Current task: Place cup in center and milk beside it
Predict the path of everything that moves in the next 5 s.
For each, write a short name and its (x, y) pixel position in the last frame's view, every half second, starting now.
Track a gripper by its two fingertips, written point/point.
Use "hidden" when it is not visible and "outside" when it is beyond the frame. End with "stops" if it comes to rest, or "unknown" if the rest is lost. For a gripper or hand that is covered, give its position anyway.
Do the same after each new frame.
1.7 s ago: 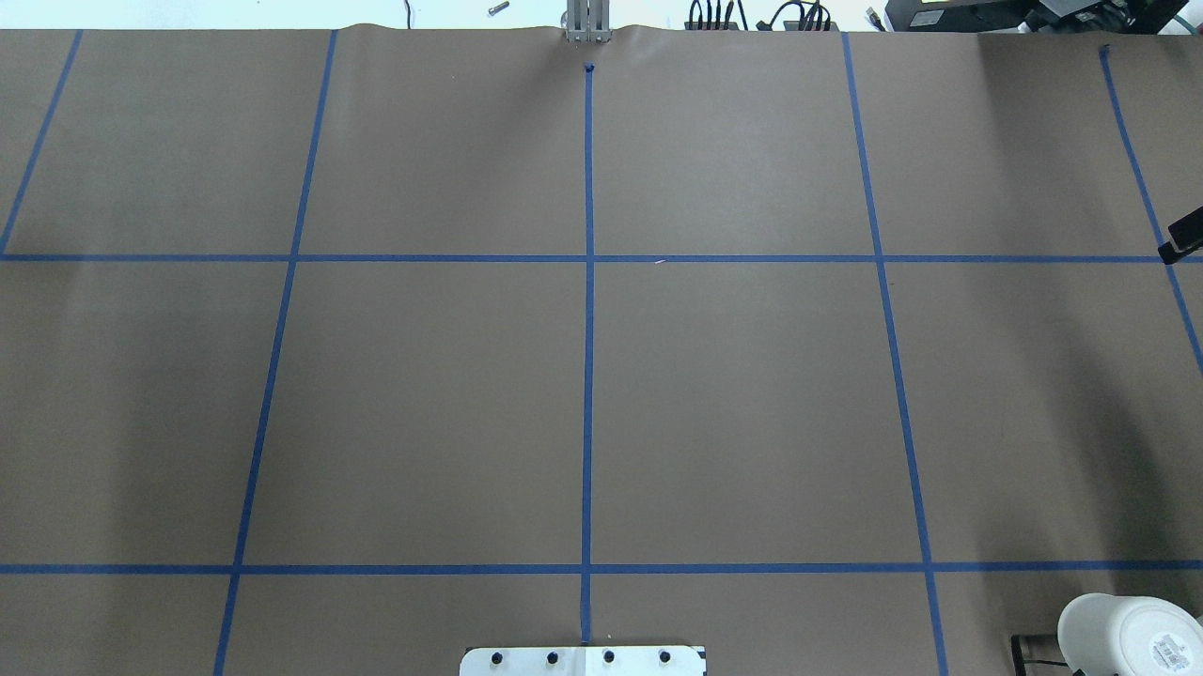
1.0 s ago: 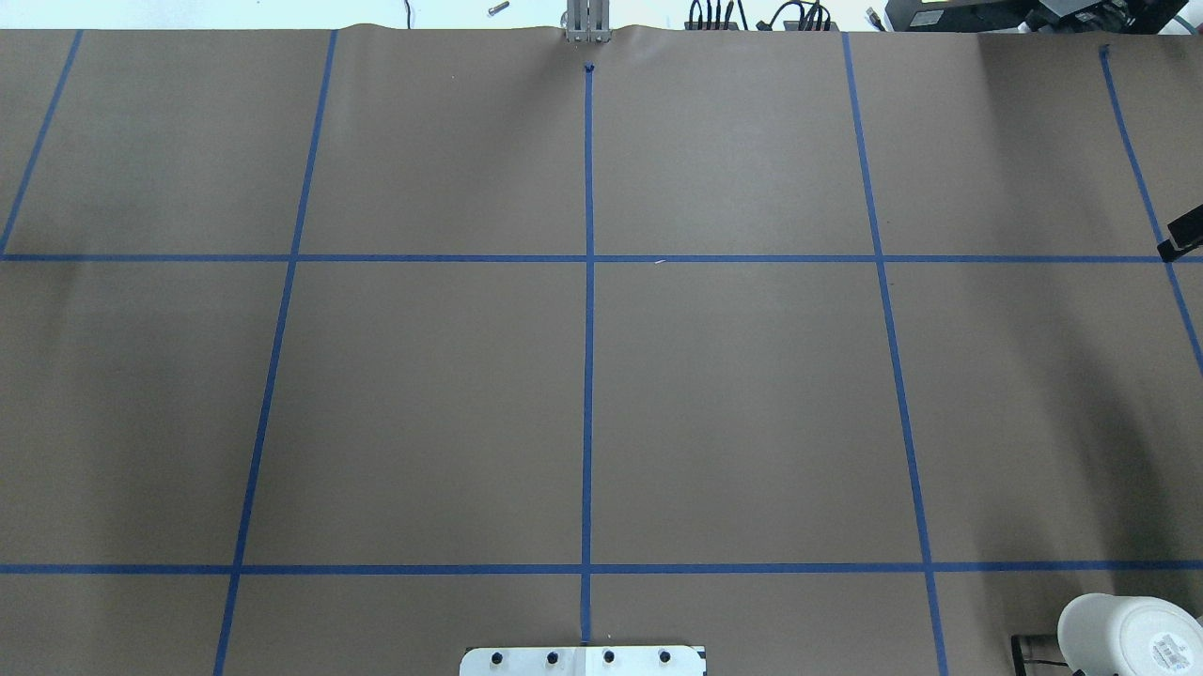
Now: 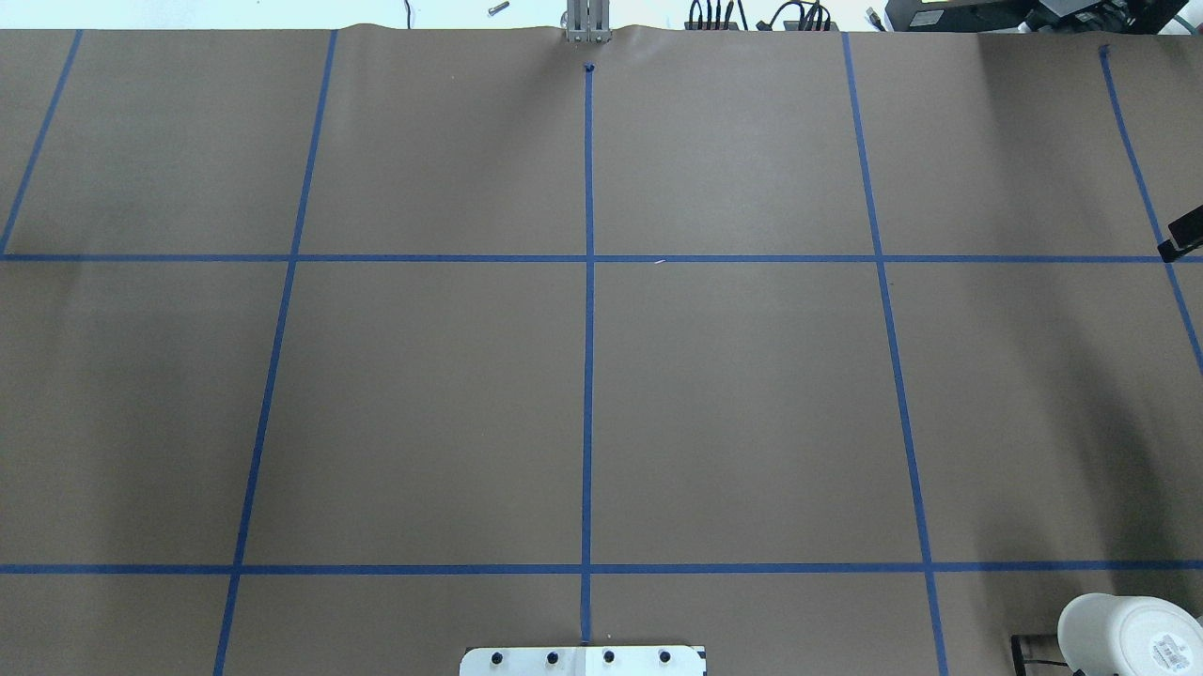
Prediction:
white mug: hidden hidden hidden hidden hidden hidden hidden hidden (1007, 212) (773, 285) (649, 351)
robot's right gripper: (1168, 256)/outside outside outside outside outside outside outside outside (1059, 197)/(1062, 197) (781, 291)/(785, 292) (691, 352)/(695, 352)

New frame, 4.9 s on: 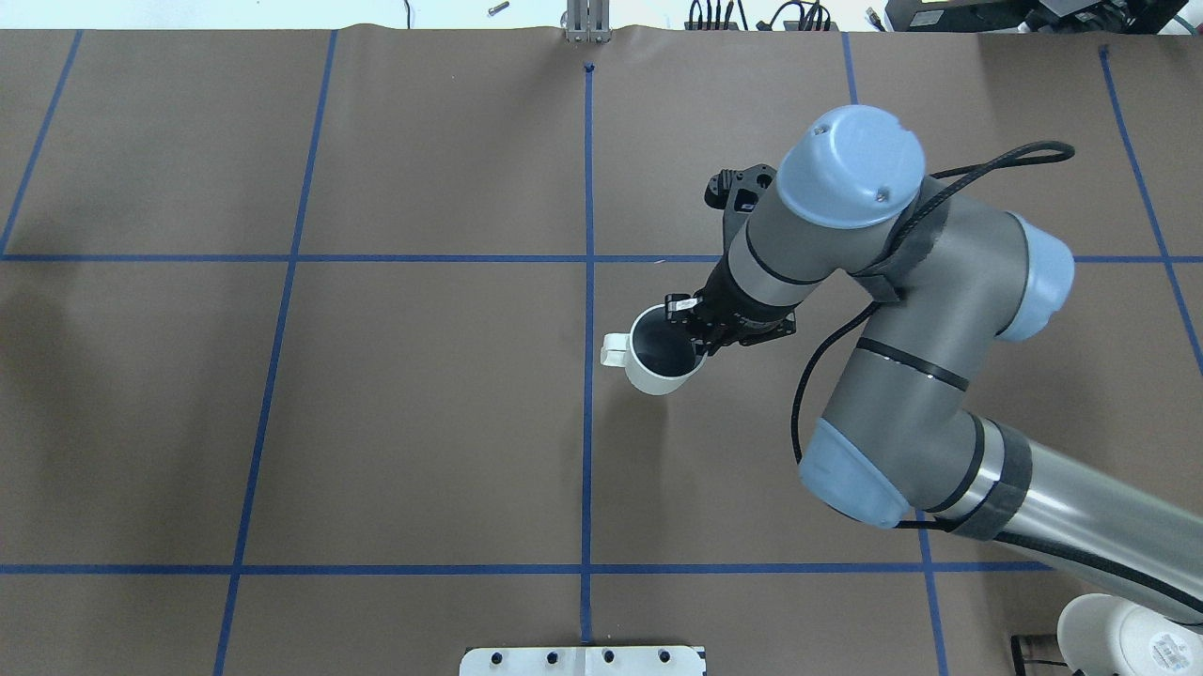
white mug: (658, 349) (618, 351) (600, 345) stops
blue and white milk carton: hidden (43, 181) (181, 160) (313, 175) (404, 194) (496, 214) (529, 233) (532, 252) (524, 263) stops
robot's left gripper: outside outside (92, 146)/(131, 97) (300, 185)/(333, 138) (442, 190)/(467, 145) (483, 205)/(506, 161) (491, 217)/(513, 173) (498, 247)/(520, 203) (494, 258)/(520, 209) (395, 232)/(438, 160) (141, 206)/(227, 162)
robot's right gripper: (703, 346)/(707, 347) (654, 350)/(658, 350) (628, 340)/(643, 342) (617, 282)/(681, 295) (790, 220)/(863, 242) (964, 222)/(1036, 232) (983, 227)/(1056, 235) (982, 228)/(1055, 236) (991, 220)/(1064, 229) (1033, 201)/(1107, 211) (1143, 186)/outside

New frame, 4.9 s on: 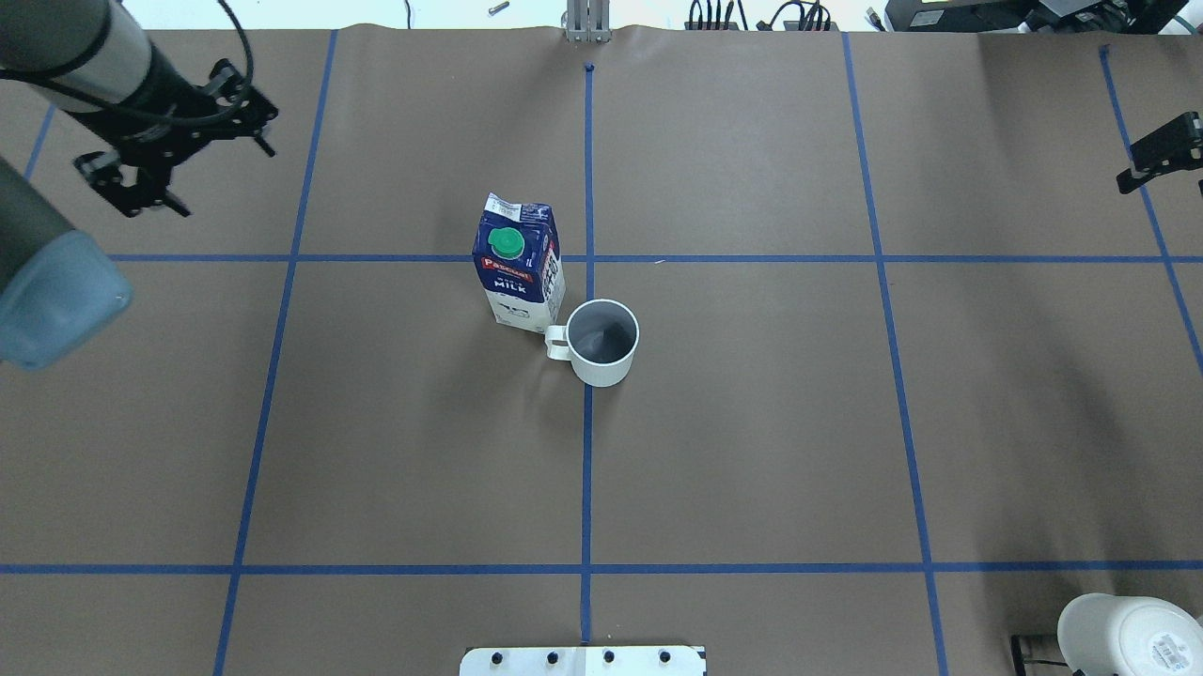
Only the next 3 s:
robot's left gripper: (192, 208)/(268, 154) outside/(67, 192) outside outside outside outside outside
robot's right gripper: (1123, 187)/(1200, 192) (1173, 189)/outside (1187, 189)/outside (1198, 187)/outside stops

